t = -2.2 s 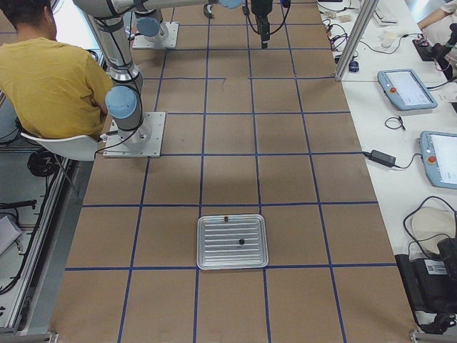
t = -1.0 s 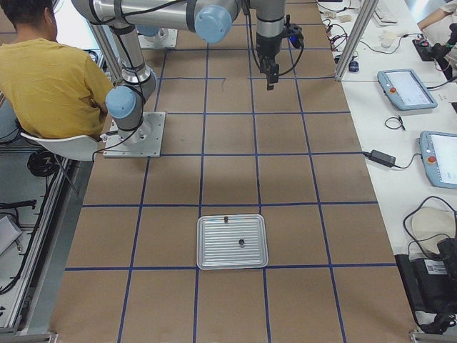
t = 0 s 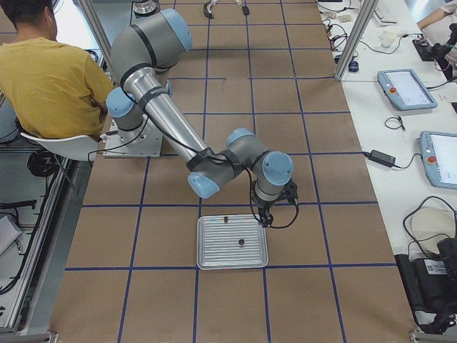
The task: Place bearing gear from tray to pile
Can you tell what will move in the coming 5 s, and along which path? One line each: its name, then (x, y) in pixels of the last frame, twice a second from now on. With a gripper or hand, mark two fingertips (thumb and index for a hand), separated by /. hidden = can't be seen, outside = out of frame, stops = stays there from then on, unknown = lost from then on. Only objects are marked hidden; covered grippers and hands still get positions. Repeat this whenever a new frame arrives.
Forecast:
small black bearing gear: (241, 242) (241, 242) (241, 242) (241, 242) (241, 242) (241, 242) (247, 241) (257, 227) (257, 145) (252, 97) (241, 83)
robot's right gripper: (255, 198)/(261, 221) (251, 226)/(257, 248) (247, 229)/(253, 251) (241, 228)/(247, 249) (240, 232)/(244, 247) (239, 234)/(242, 247) (240, 239)/(241, 245) (253, 223)/(255, 228) (262, 138)/(264, 142) (246, 78)/(246, 81) (234, 65)/(234, 68)

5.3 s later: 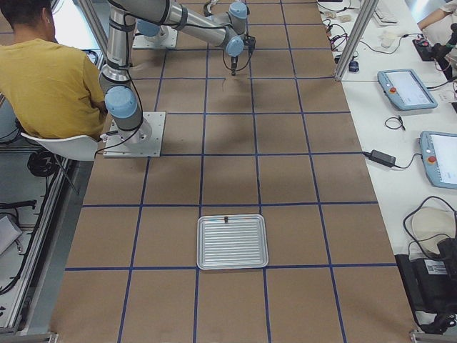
small black bearing gear: (234, 74) (235, 74) hidden hidden hidden (235, 74) (235, 74) (235, 74) (236, 73) (237, 72) (243, 56)
robot's left gripper: outside outside/(243, 5) (247, 28)/(247, 38) (247, 54)/(246, 65) (242, 64)/(240, 74) (239, 65)/(238, 74) (236, 66)/(235, 73) (236, 67)/(235, 74) (236, 68)/(235, 74) (237, 70)/(236, 73) (243, 53)/(243, 56)
robot's right gripper: (234, 65)/(233, 70) (254, 69)/(257, 80) (264, 99)/(272, 113) (246, 153)/(261, 170) (220, 201)/(240, 214) (215, 213)/(237, 219) (215, 217)/(237, 218) (217, 218)/(238, 218) (220, 219)/(235, 219) (224, 220)/(230, 220) (226, 218)/(229, 219)

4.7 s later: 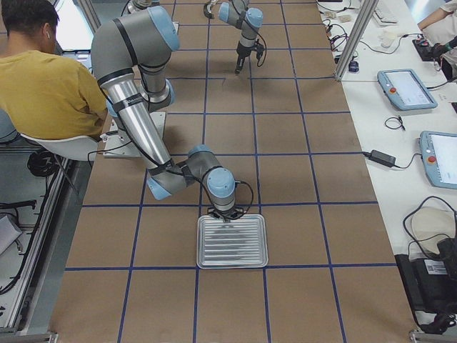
small black bearing gear: (237, 72) (246, 49) (246, 19) hidden hidden hidden hidden hidden hidden hidden hidden
small black bearing gear: (226, 219) (230, 214) (247, 168) (248, 117) (242, 83) (233, 70) (231, 67) stops
robot's left gripper: (238, 68)/(238, 71) (247, 42)/(247, 45) (247, 10)/(247, 12) outside (235, 0)/(235, 2) (234, 4)/(234, 6) (233, 4)/(233, 6) (233, 0)/(233, 7) outside/(248, 5) (258, 15)/(259, 24) (249, 41)/(250, 51)
robot's right gripper: (225, 220)/(229, 220) (229, 212)/(232, 213) (245, 167)/(248, 169) (256, 112)/(257, 114) (238, 77)/(238, 79) (232, 65)/(232, 67) (242, 56)/(243, 65) (259, 51)/(261, 64) (254, 36)/(256, 50) (251, 39)/(254, 52) (247, 53)/(250, 67)

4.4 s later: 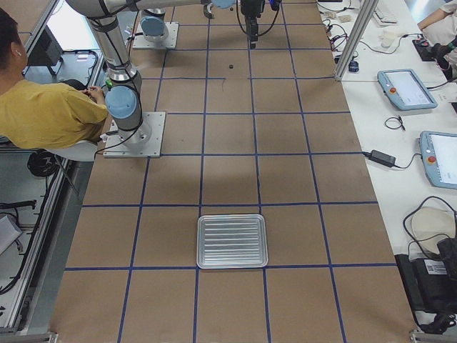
robot's left gripper: (258, 9)/(258, 17) (252, 36)/(253, 45) (239, 51)/(240, 60) (234, 56)/(235, 66) (233, 59)/(234, 66) (233, 60)/(233, 67) (233, 63)/(234, 65) (240, 55)/(240, 57) (250, 26)/(250, 28) (247, 9)/(247, 11) (239, 2)/(239, 4)
robot's right gripper: (249, 35)/(253, 48) (249, 50)/(251, 65) (250, 54)/(252, 68) stops

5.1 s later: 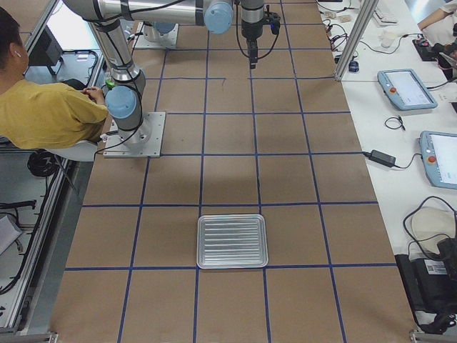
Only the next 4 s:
hand (person in yellow shirt) on the left: (85, 91)/(92, 88) (88, 91)/(94, 88) (88, 89)/(94, 85) (62, 69)/(70, 61) (40, 53)/(50, 41) (53, 63)/(62, 53) (83, 86)/(87, 80) (84, 88)/(89, 84) (84, 90)/(91, 87)
robot's left gripper: (238, 2)/(238, 4) (234, 7)/(234, 9) (233, 8)/(233, 10) (233, 7)/(233, 10) (234, 3)/(234, 9) outside/(246, 5) outside outside outside

